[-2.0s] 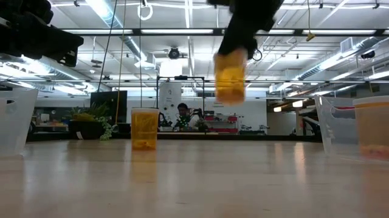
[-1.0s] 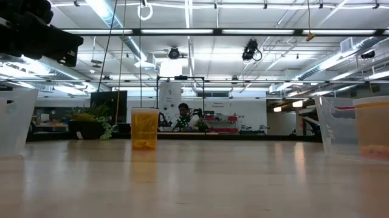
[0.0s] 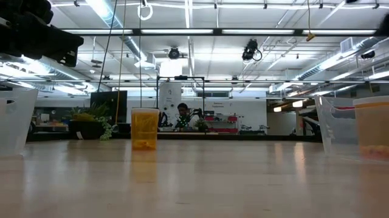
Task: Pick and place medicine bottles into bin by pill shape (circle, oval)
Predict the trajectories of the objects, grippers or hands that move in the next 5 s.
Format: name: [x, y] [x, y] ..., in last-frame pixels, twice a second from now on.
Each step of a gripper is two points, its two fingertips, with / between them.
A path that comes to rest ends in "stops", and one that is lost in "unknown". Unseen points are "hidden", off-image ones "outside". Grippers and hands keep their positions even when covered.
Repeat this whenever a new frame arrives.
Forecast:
amber pill bottle: [145, 129] [145, 129] [145, 129] [145, 129] [145, 129] [145, 129] [143, 129] [152, 110] [199, 41] [286, 8] hidden
robot's right gripper: outside [289, 54]/[281, 72] [203, 80]/[201, 88] [140, 89]/[145, 91] [132, 95]/[138, 97] [130, 104]/[135, 104] [143, 126]/[147, 125] [148, 111]/[151, 112] [193, 24]/[186, 41] outside/[290, 12] outside

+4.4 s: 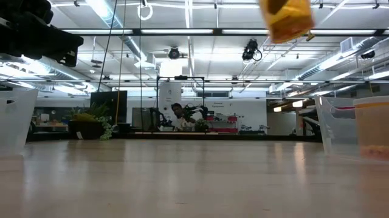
robot's right gripper: outside/[271, 15] outside outside outside outside outside outside stops

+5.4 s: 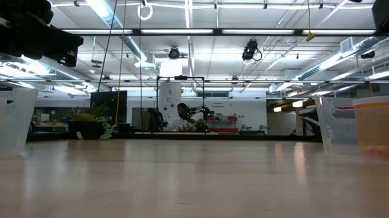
robot's right gripper: outside outside outside [333, 34]/[319, 49] [301, 36]/[293, 45] [304, 44]/[296, 50] [308, 43]/[299, 49] [295, 39]/[287, 45] [284, 50]/[278, 56] [294, 58]/[288, 63] [300, 62]/[296, 65]

